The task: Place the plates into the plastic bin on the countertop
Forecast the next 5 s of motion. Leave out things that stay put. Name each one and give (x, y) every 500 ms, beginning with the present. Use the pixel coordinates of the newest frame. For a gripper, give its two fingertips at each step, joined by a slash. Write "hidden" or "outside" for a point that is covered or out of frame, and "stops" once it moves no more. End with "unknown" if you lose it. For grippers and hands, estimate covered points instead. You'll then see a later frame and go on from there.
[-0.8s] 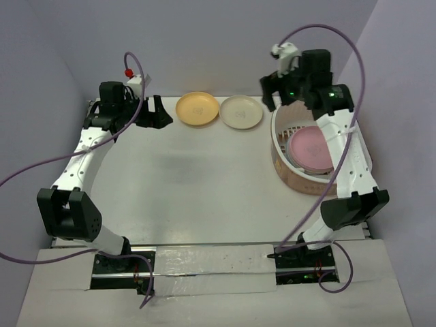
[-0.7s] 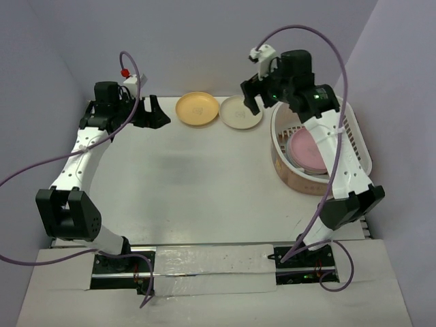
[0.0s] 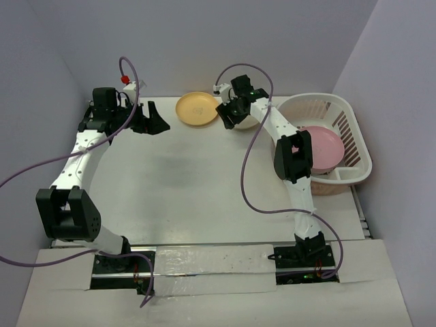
orange plate: (198, 109) (198, 109) (198, 109) (196, 108) (196, 108) (196, 108) (192, 109) (186, 114) (181, 116) (195, 135) (214, 158)
cream plate: (241, 112) (241, 112) (241, 112) (245, 109) (254, 101) (262, 93) (307, 89) (323, 129) (320, 145) stops
robot's left gripper: (154, 123)/(169, 126) (155, 127)/(170, 128) (155, 125)/(170, 126) (154, 119)/(169, 123) (172, 112)/(181, 122) (193, 115)/(198, 129) (193, 124)/(194, 128) (195, 130)/(195, 130) (191, 127)/(191, 127) (198, 155)/(198, 155) (206, 187)/(206, 187)
robot's right gripper: (226, 128)/(234, 121) (226, 130)/(233, 123) (232, 133)/(236, 128) (237, 132)/(237, 132) (227, 96)/(227, 96) (249, 106)/(249, 106) (283, 99)/(283, 99) (301, 131)/(301, 131) (294, 143)/(297, 143) (280, 108)/(303, 103) (240, 133)/(255, 124)

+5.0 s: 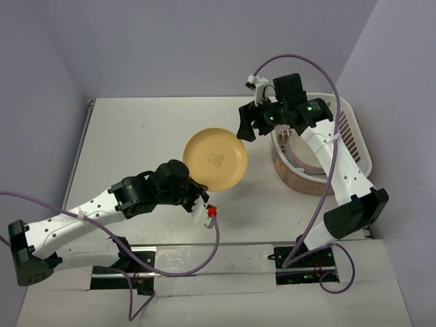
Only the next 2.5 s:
orange plate: (215, 159) (218, 157) (244, 150) (309, 130) (317, 142) (319, 145)
robot's left gripper: (207, 188)/(207, 188) (210, 186)/(210, 186) (214, 168)/(207, 193) (180, 111)/(196, 129) (175, 125)/(193, 134) (134, 124)/(153, 122)
robot's right gripper: (238, 136)/(253, 126) (238, 143)/(243, 139) (268, 130)/(268, 130) (339, 131)/(339, 131) (336, 138)/(351, 140) (284, 113)/(306, 109)

